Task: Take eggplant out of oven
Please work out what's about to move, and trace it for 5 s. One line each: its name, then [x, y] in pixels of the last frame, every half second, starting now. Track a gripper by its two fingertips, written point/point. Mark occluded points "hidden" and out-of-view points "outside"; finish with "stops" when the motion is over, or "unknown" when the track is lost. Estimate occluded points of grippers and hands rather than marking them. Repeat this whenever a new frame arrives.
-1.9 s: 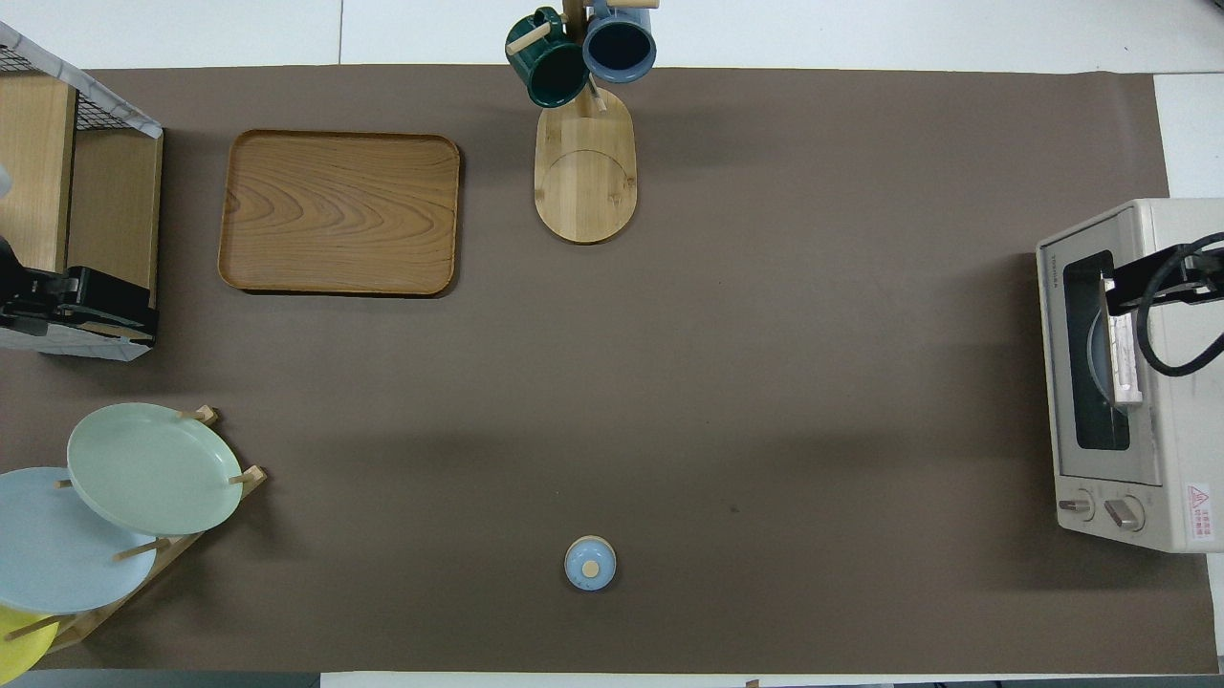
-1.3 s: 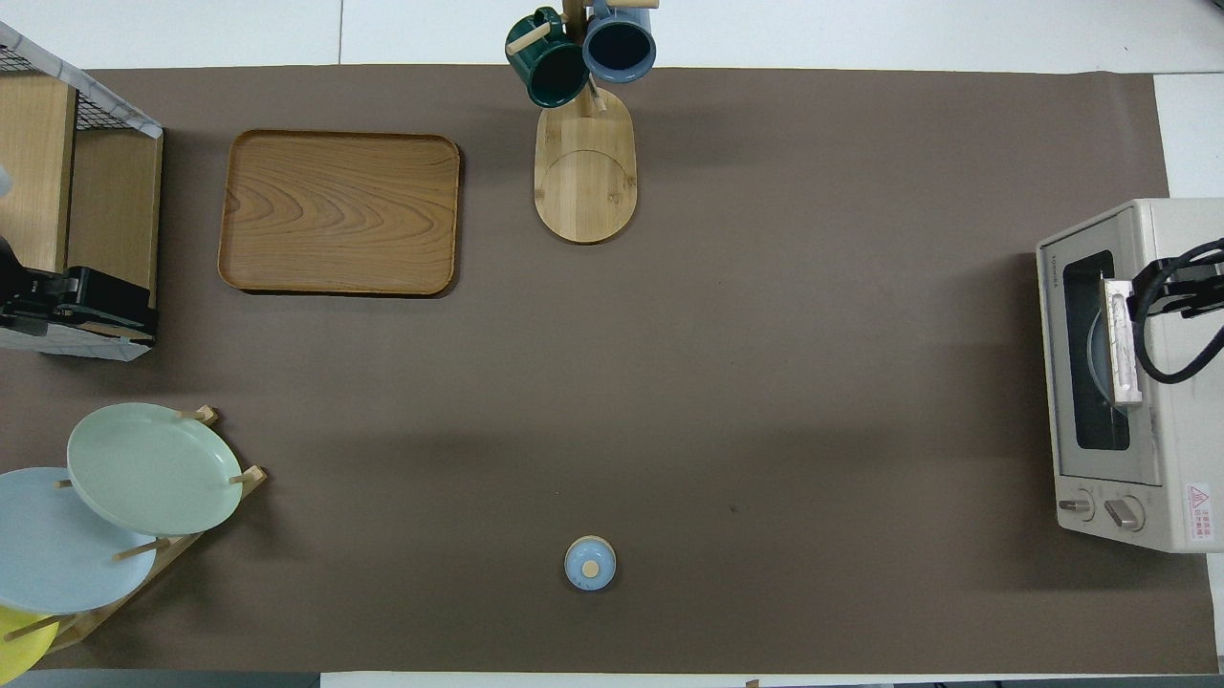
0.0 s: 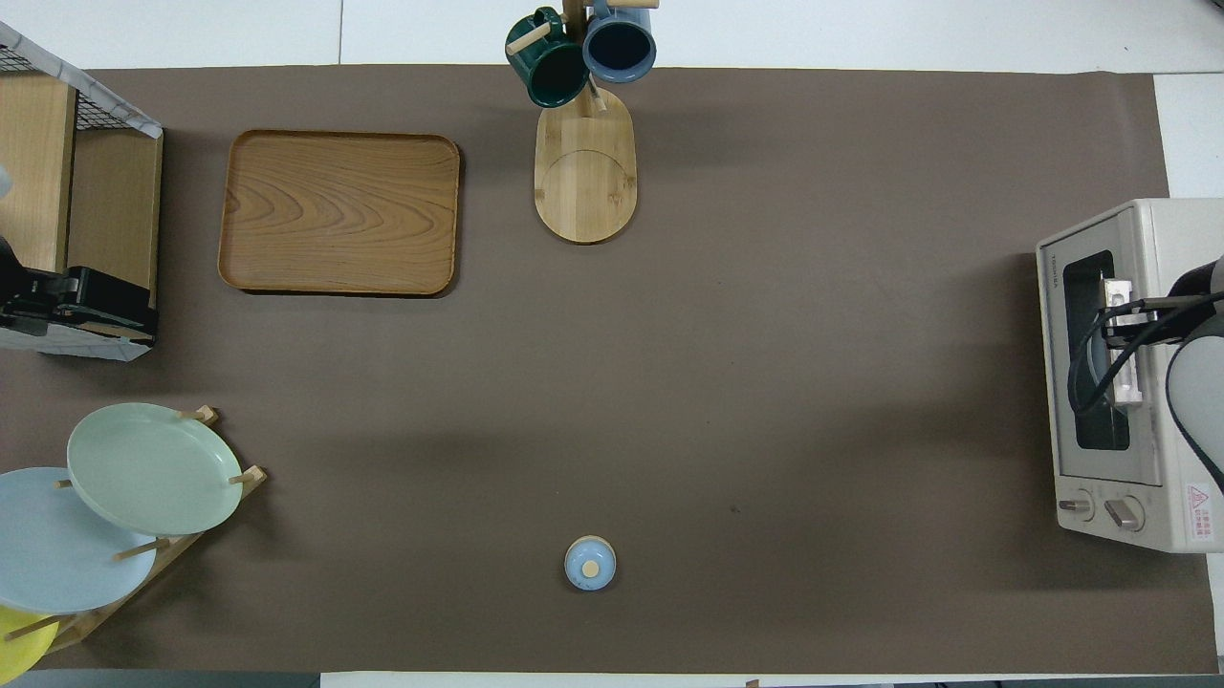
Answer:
toaster oven door: [1102, 348] [1101, 348] [1087, 348] [1046, 349] [1004, 355] [991, 359] stops
light blue plate: [1149, 352] [1149, 352] [1149, 352] hidden hidden [1149, 352] [1136, 351] [1078, 346] [1077, 346] [1077, 346] [1045, 345]
robot's right gripper: [1116, 339]/[1116, 339] [1119, 353]/[1119, 353] [1109, 353]/[1108, 353] [1011, 356]/[1011, 356] [938, 354]/[937, 354] [899, 354]/[898, 354] [938, 348]/[905, 348] [1036, 362]/[996, 365] [1028, 372]/[991, 379] [1031, 373]/[996, 380] [1015, 378]/[1012, 378]

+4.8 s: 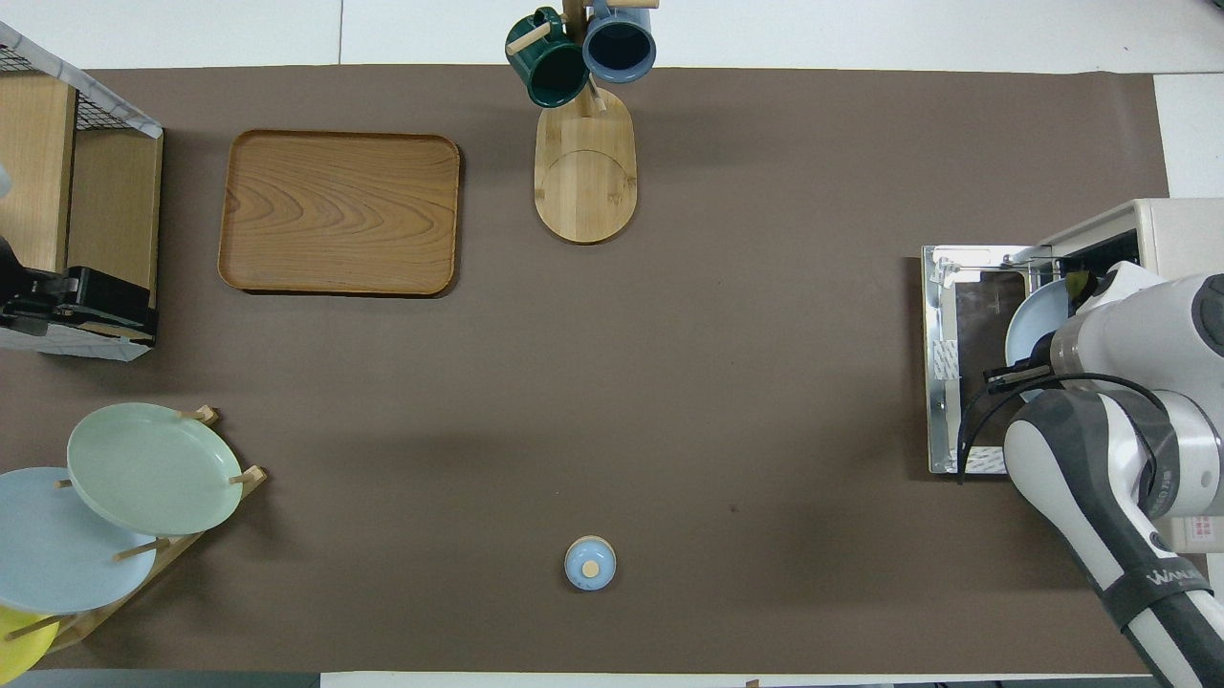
light blue plate: [1077, 346] [1010, 344] [788, 374] [625, 404] [596, 402] stops
dark purple eggplant: [1086, 336] hidden [795, 364] [636, 400] [612, 398] hidden [593, 401] stops
robot's left gripper: [144, 320]/[41, 322] [144, 320]/[41, 322] [144, 320]/[41, 322] [144, 320]/[41, 322] [144, 320]/[41, 322] [144, 320]/[41, 322] [150, 321]/[47, 322] [267, 331]/[165, 333] [450, 367]/[362, 375] [590, 374]/[516, 385] [627, 402]/[559, 408]
robot's right gripper: [1018, 379]/[1002, 383] [952, 376]/[950, 377] [717, 402]/[715, 403] [529, 418]/[527, 418] [526, 414]/[524, 414] [548, 396]/[520, 399] [747, 338]/[735, 339] [867, 366]/[865, 366] [903, 368]/[901, 369] [913, 373]/[911, 373] [925, 369]/[923, 370]

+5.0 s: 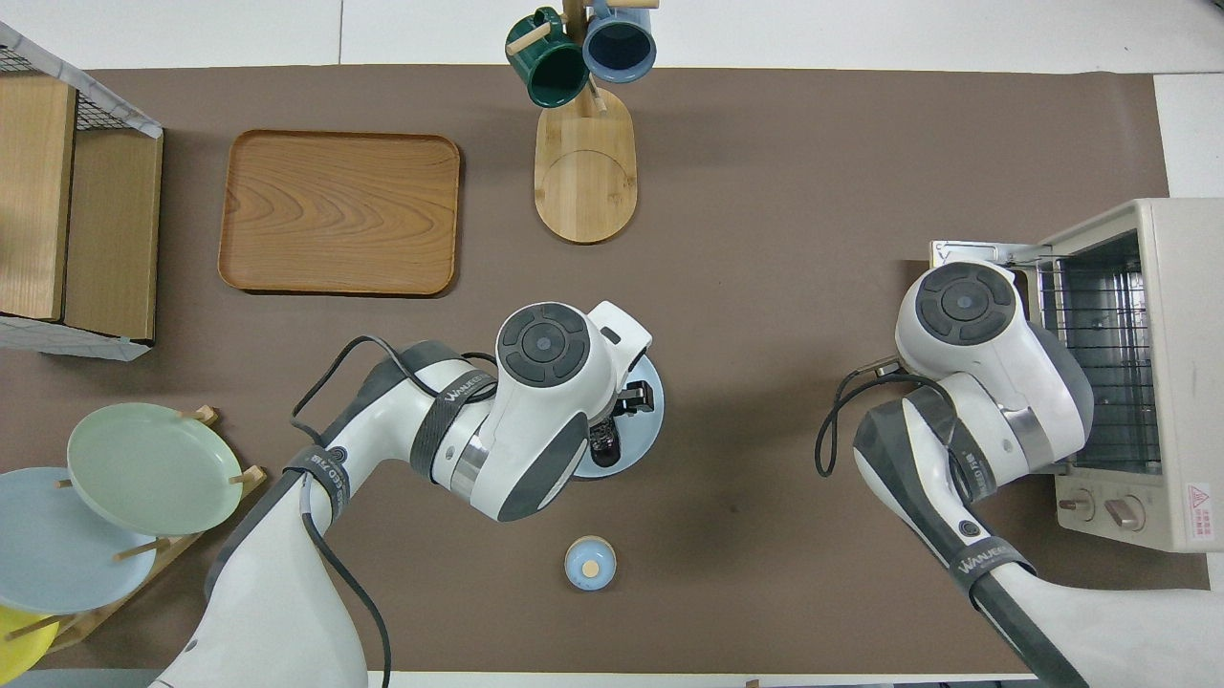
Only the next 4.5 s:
toaster oven door: [994, 357] [1029, 351] [1102, 348] stops
dark purple eggplant: [593, 401] [593, 401] [588, 402] [499, 312] [372, 237] [306, 193] [315, 188] stops
robot's left gripper: [627, 402]/[560, 409] [618, 407]/[561, 413] [604, 407]/[579, 410] [542, 330]/[514, 334] [366, 235]/[340, 242] [331, 193]/[308, 200] [334, 191]/[297, 199] [307, 165]/[239, 180] [187, 199]/[95, 218] [167, 295]/[65, 309]
robot's right gripper: [927, 368]/[925, 369] [985, 354]/[982, 356] [1110, 349]/[1102, 352] [1172, 342]/[1146, 351] [1178, 316]/[1103, 339] [1166, 317]/[1061, 342] [1200, 314]/[1090, 331] outside/[1116, 311] outside/[1126, 308] outside/[1126, 308]

